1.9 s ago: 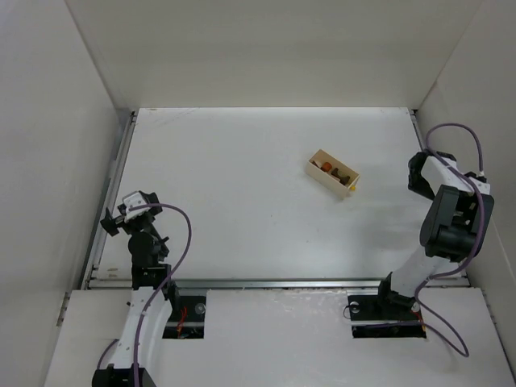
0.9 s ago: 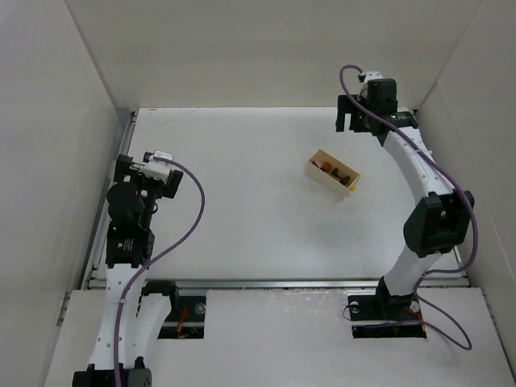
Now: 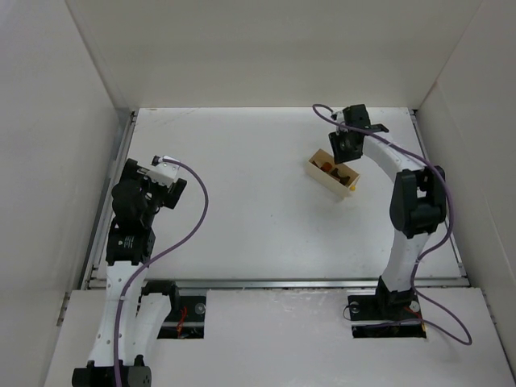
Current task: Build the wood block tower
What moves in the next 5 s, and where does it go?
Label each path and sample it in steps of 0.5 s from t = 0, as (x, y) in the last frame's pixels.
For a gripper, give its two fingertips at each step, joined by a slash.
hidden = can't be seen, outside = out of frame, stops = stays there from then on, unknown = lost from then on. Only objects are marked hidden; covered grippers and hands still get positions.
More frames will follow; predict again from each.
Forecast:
light wooden box with yellow knob: (332, 173) (331, 173) (332, 175) (324, 181) (324, 181) (324, 181) (325, 180) (324, 179) (326, 175) (340, 167) (332, 178)
striped tan wood block: (318, 164) (322, 160) hidden hidden hidden hidden hidden (307, 194) stops
dark brown arch block: (340, 177) (336, 178) hidden hidden hidden hidden hidden hidden hidden (280, 185) (280, 185)
orange wood cylinder: (327, 167) (329, 166) hidden hidden hidden hidden hidden hidden hidden (289, 184) (289, 184)
small dark brown wedge block: (314, 163) (323, 160) hidden hidden hidden hidden hidden hidden hidden (291, 168) (291, 168)
robot's left gripper: (138, 168)/(171, 181) (138, 168)/(171, 181) (137, 168)/(170, 182) (137, 168)/(170, 182) (162, 145)/(193, 163) (188, 157)/(212, 169) (180, 148)/(204, 165) (202, 154)/(228, 165) (209, 165)/(234, 175) (208, 166)/(233, 176) (206, 167)/(231, 178)
robot's right gripper: (336, 162)/(343, 160) (340, 165)/(340, 165) (346, 161)/(346, 161) (314, 178)/(334, 166) (319, 156)/(346, 153) (316, 173)/(340, 171) (317, 177)/(337, 175) (322, 175)/(342, 170) (313, 177)/(331, 173) (333, 163)/(353, 168) (326, 174)/(340, 180)

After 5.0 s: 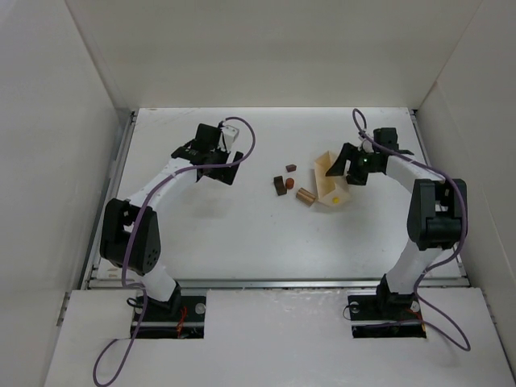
light wooden box with yellow knob: (331, 178) (344, 182) (350, 184) stops
striped tan wood block: (306, 196) (306, 196) (306, 196) (306, 196) (306, 196) (287, 213) (280, 220) (280, 220) hidden hidden hidden
robot's left gripper: (206, 167)/(231, 178) (206, 168)/(231, 179) (205, 167)/(230, 178) (208, 163)/(235, 172) (204, 163)/(231, 175) (198, 166)/(225, 179) (188, 180)/(215, 193) (240, 178)/(253, 204) (279, 209)/(276, 237) (282, 211)/(280, 232) (280, 213)/(281, 221)
robot's right gripper: (326, 174)/(340, 181) (339, 174)/(358, 184) (321, 173)/(345, 174) (296, 192)/(316, 186) (298, 198)/(310, 193) (287, 212)/(293, 206) (271, 228)/(284, 210) (326, 162)/(354, 160) (339, 163)/(367, 165) (335, 169)/(362, 171) (333, 174)/(359, 174)

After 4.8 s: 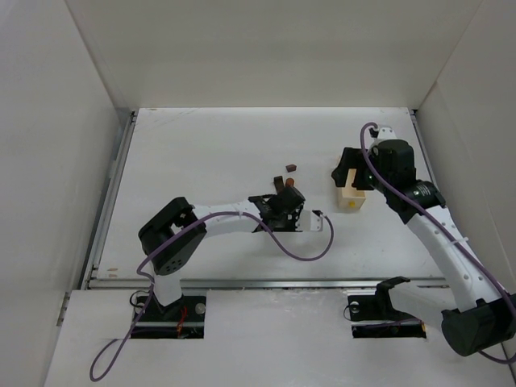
dark brown arch block: (280, 185) (280, 185) (280, 185) (280, 185) hidden hidden (280, 165) (277, 166) (274, 171) (272, 171) (270, 169)
robot's left gripper: (282, 216)/(282, 223) (269, 205)/(271, 213) (238, 191)/(243, 197) (230, 189)/(236, 193) (223, 196)/(233, 203) (220, 196)/(233, 205) (211, 161)/(225, 176) (235, 148)/(241, 164) (258, 156)/(261, 166) (265, 170)/(265, 178) (252, 170)/(256, 176)
robot's right gripper: (333, 173)/(360, 174) (328, 175)/(354, 176) (292, 187)/(313, 186) (273, 197)/(292, 195) (273, 192)/(288, 190) (277, 191)/(285, 189) (289, 165)/(295, 165) (282, 171)/(285, 173) (279, 181)/(281, 184) (276, 176)/(277, 179) (277, 176)/(277, 180)

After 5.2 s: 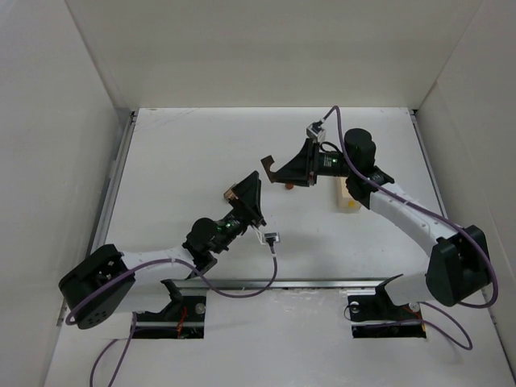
dark brown arch block: (269, 168) (268, 171) (265, 172) (262, 173) (252, 169) hidden hidden (272, 214) stops
robot's left gripper: (258, 172)/(260, 179) (263, 168)/(264, 175) (266, 170)/(267, 176) (265, 171)/(266, 174) (252, 167)/(253, 171) (263, 191)/(261, 199) (277, 214)/(276, 222) (272, 213)/(272, 221) (269, 202)/(271, 229) (258, 176)/(262, 206) (222, 171)/(239, 188)
robot's right gripper: (274, 175)/(275, 179) (272, 178)/(273, 181) (268, 180)/(270, 184) (267, 180)/(269, 184) (266, 178)/(276, 185) (291, 169)/(307, 178) (311, 164)/(329, 174) (315, 167)/(334, 177) (315, 169)/(335, 179) (308, 165)/(326, 173) (314, 161)/(333, 169)

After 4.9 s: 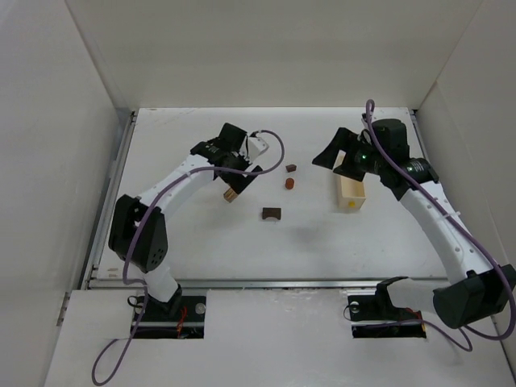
robot's left gripper: (224, 168)/(242, 187) (223, 182)/(239, 197) (222, 190)/(236, 201) (223, 188)/(235, 197) (221, 187)/(235, 197) (220, 189)/(234, 198) (212, 187)/(226, 196) (205, 189)/(221, 198) stops
robot's right gripper: (314, 161)/(333, 169) (313, 173)/(329, 179) (285, 182)/(304, 182) (285, 188)/(300, 187) (287, 183)/(294, 183) (287, 187)/(295, 185) (268, 207)/(275, 203) (267, 210)/(274, 205) (268, 212)/(275, 207) stops

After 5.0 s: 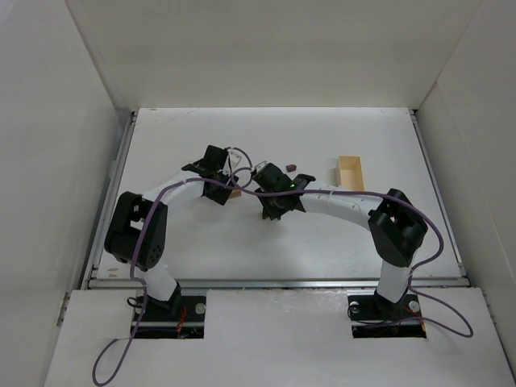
striped tan wood block: (231, 193) (231, 193) (231, 193) (231, 193) (231, 193) (231, 193) (231, 193) (232, 190) (242, 171) hidden hidden
robot's left gripper: (204, 189)/(220, 199) (204, 189)/(220, 199) (204, 189)/(220, 199) (204, 189)/(220, 198) (204, 189)/(220, 199) (204, 189)/(221, 199) (220, 179)/(233, 192) (228, 189)/(231, 193) (238, 170)/(242, 176) (258, 188)/(260, 195) (264, 196)/(266, 203)
robot's right gripper: (271, 213)/(278, 209) (271, 212)/(278, 208) (270, 212)/(277, 208) (269, 211)/(276, 207) (269, 211)/(277, 206) (266, 213)/(280, 204) (273, 195)/(291, 183) (283, 194)/(302, 182) (295, 190)/(316, 179) (307, 188)/(329, 178) (309, 192)/(331, 182)

